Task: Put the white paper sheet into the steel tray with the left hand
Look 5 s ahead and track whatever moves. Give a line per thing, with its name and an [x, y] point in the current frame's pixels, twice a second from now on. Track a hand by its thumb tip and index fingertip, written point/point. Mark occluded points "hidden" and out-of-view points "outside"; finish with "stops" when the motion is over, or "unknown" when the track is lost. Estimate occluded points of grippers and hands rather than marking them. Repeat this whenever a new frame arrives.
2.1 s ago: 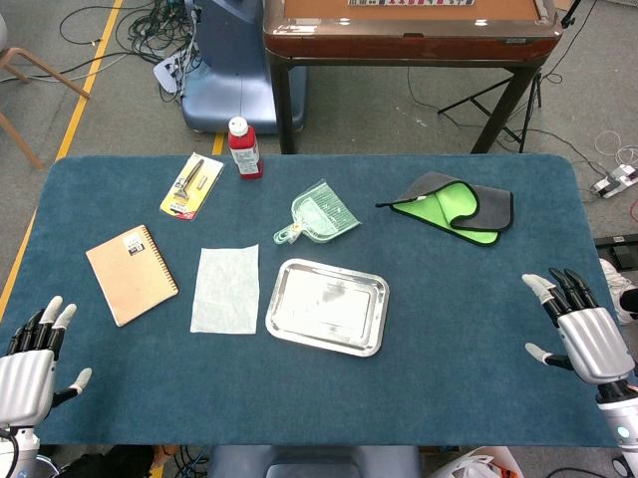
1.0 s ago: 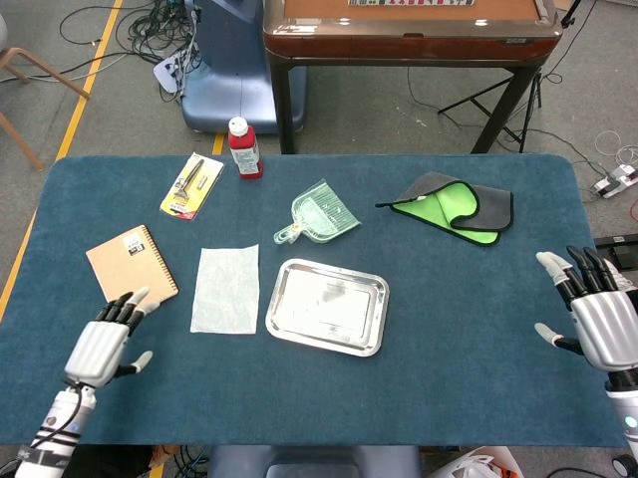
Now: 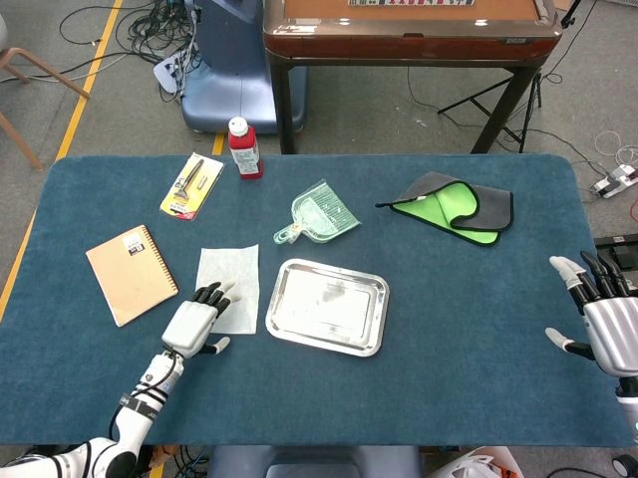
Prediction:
white paper sheet: [226, 291] [226, 291] [226, 291] [224, 288] [221, 278] [215, 256] [220, 253] [251, 265] [322, 320] [328, 316] [324, 308]
left robot hand: [227, 340]/[238, 297] [242, 338]/[251, 295] [246, 337]/[255, 296] [244, 333]/[251, 291] [237, 324]/[244, 291] [228, 295]/[233, 276] [228, 282]/[232, 273] [253, 289]/[258, 281] [307, 341]/[312, 332] [291, 327]/[298, 316] [282, 319]/[285, 307]
right robot hand: [547, 331]/[551, 259] [551, 332]/[557, 260] [556, 332]/[564, 261] [557, 333]/[565, 261] [556, 333]/[564, 261] [558, 334]/[566, 262] [559, 334]/[568, 262] [560, 335]/[569, 263] [562, 336]/[573, 264] stops

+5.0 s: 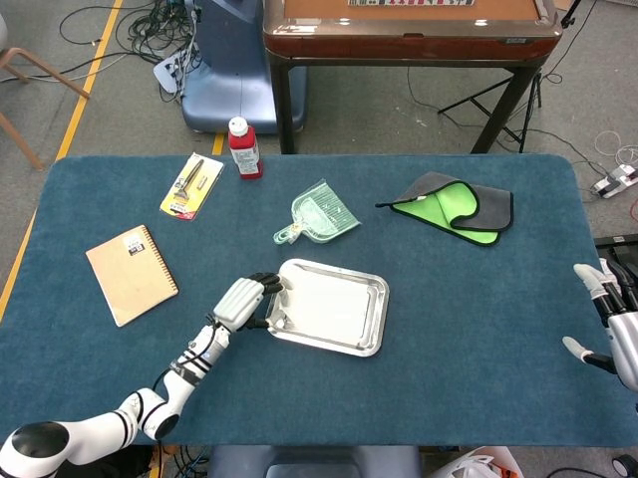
left robot hand: [282, 319]/[285, 307] [289, 323]/[293, 311] [292, 323]/[298, 300] [281, 320]/[291, 278] [271, 319]/[283, 269] [277, 323]/[289, 274] [290, 327]/[307, 277] [298, 328]/[304, 305] [297, 340]/[299, 324] [296, 343]/[295, 328] [299, 346]/[297, 331]

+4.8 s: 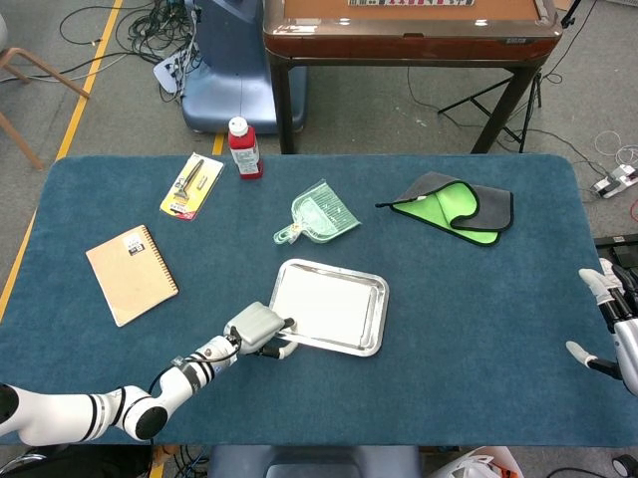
left robot hand: [296, 344]/[294, 329] [303, 349]/[301, 335] [305, 339]/[307, 320] [315, 329]/[319, 301] [314, 323]/[316, 297] [311, 322]/[312, 298] [310, 322]/[311, 298] [312, 321]/[313, 295] [275, 298]/[280, 257] [200, 297]/[200, 249] [146, 325]/[139, 276]
right robot hand: [567, 343]/[580, 271] [569, 343]/[583, 271] [571, 344]/[585, 271] [570, 344]/[584, 272] [570, 344]/[584, 273] [569, 345]/[583, 272] [571, 345]/[586, 273] [574, 346]/[590, 274] [571, 345]/[585, 271] [564, 347]/[571, 274] [546, 343]/[546, 272]

